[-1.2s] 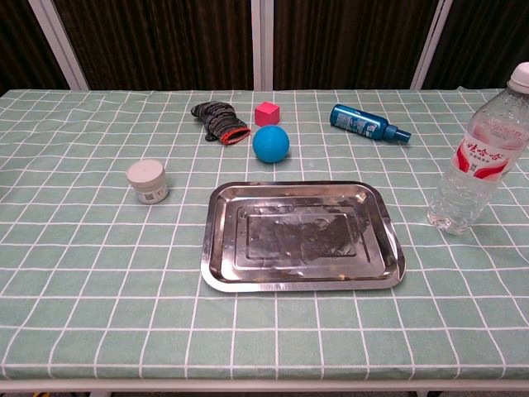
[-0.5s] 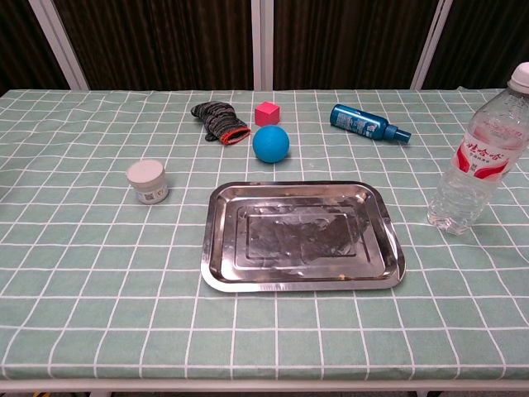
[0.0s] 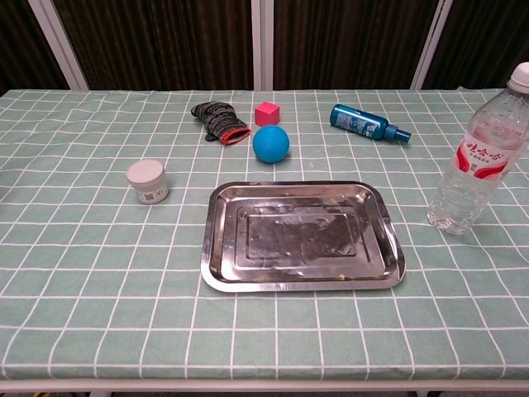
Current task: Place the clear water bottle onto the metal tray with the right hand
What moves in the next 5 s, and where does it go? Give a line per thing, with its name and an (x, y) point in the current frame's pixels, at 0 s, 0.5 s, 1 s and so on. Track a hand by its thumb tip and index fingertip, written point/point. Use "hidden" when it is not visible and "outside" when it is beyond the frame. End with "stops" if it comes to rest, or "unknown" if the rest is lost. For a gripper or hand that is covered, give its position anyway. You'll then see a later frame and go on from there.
clear water bottle with red label: (484, 155) (483, 154) (480, 151) (488, 74) (518, 66) (485, 58) (479, 98) (500, 81) (395, 116) (342, 156) (338, 174)
right robot hand: outside (491, 163)/(510, 117) (455, 157)/(474, 122) (468, 75)/(488, 51) (495, 67)/(516, 43) (464, 51)/(486, 30) (451, 102)/(471, 73) (476, 83)/(496, 57) (365, 124)/(381, 91) (315, 169)/(324, 126) (331, 194)/(315, 120)

